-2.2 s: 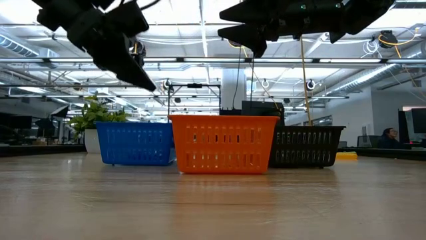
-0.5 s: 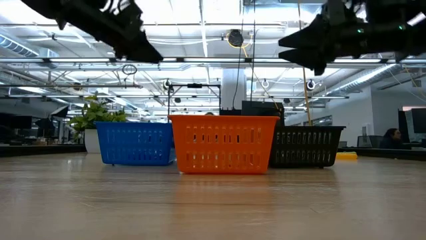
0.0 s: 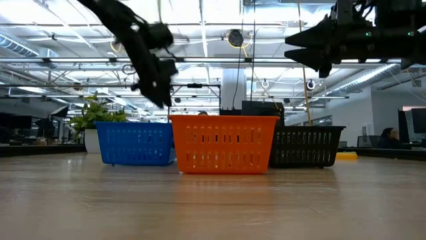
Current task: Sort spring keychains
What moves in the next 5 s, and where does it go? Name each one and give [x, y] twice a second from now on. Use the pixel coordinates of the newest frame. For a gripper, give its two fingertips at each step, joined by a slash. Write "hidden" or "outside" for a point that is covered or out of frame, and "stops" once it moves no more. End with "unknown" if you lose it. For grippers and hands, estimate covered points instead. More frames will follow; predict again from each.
blue keychain with ring: hidden hidden hidden hidden hidden hidden hidden hidden [165, 79] [146, 49] [115, 7]
robot's left gripper: [163, 111]/[170, 109] [158, 150]/[166, 151] [160, 153]/[168, 153] [162, 153]/[166, 153] [164, 153]/[166, 153] [165, 153]/[166, 153] [165, 153]/[166, 153] [169, 131]/[170, 131] [162, 87]/[162, 87] [139, 61]/[139, 60] outside

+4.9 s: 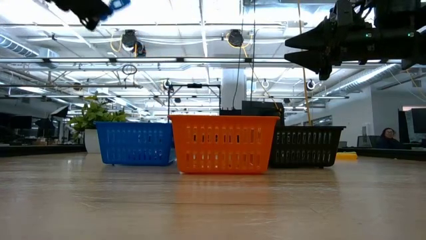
blue keychain with ring: [115, 7] hidden hidden [140, 43] [147, 81] [152, 92] [153, 94] [154, 95] [153, 99] [153, 104] [154, 111]
robot's left gripper: [110, 11]/[110, 10] outside outside [137, 52]/[136, 51] [139, 93]/[138, 91] [147, 97]/[146, 96] [147, 97]/[146, 96] [149, 98]/[148, 97] [147, 103]/[147, 102] [148, 103]/[147, 103] [147, 122]/[146, 122]

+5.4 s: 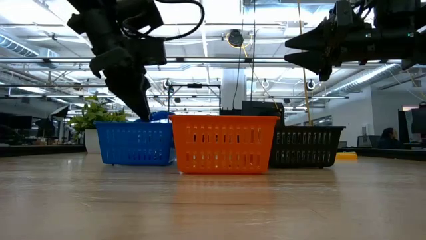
blue plastic basket: [138, 143] [138, 143] [136, 143] [126, 143] [107, 142] [107, 142] [107, 142] [117, 142] [127, 142] [135, 143] [135, 143]
robot's left gripper: [149, 119]/[148, 119] [149, 120]/[148, 119] [145, 122]/[143, 121] [91, 124]/[85, 117] [98, 117]/[91, 113] [45, 93]/[43, 90] [18, 129]/[19, 129] [61, 137]/[62, 137] [86, 132]/[87, 134] [111, 125]/[113, 126] [112, 125]/[114, 127]

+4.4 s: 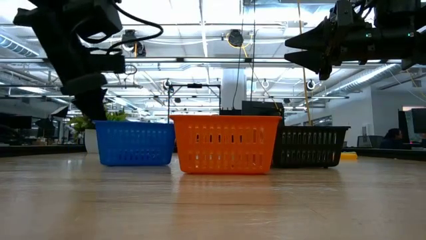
robot's left gripper: [106, 126]/[107, 128] [119, 123]/[121, 124] [101, 132]/[106, 133] [116, 140]/[121, 140] [93, 145]/[93, 145] outside outside outside outside outside outside

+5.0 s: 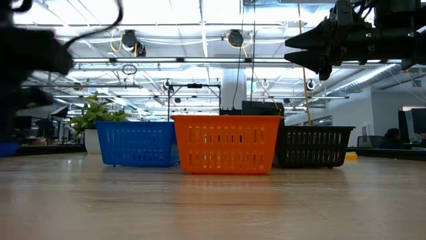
blue keychain with ring: [3, 150] [42, 115] [80, 81] [116, 71] [140, 67] [150, 61] [155, 71] [158, 88] [162, 105] [164, 111] [164, 111]
robot's left gripper: outside [29, 100]/[29, 100] [88, 71]/[88, 71] [124, 77]/[123, 77] [150, 63]/[150, 62] [156, 58]/[156, 57] [156, 76]/[155, 75] [164, 96]/[164, 95] [168, 112]/[167, 112] stops

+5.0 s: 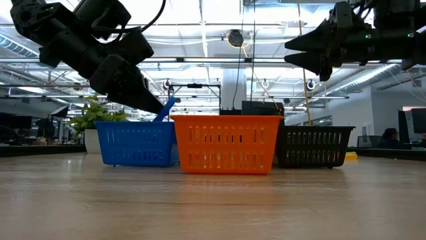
blue keychain with ring: [164, 111] [164, 111] [164, 111] [161, 118] [160, 120] [164, 117] [166, 117] [167, 119] [168, 121] hidden hidden
robot's left gripper: [168, 112]/[167, 112] [168, 112]/[167, 112] [167, 112]/[167, 112] [168, 113]/[167, 112] [168, 113]/[167, 111] [171, 104]/[170, 101] [150, 67]/[151, 63] [133, 105]/[140, 103] [140, 141]/[148, 141] [134, 154]/[143, 155] [136, 154]/[141, 155]

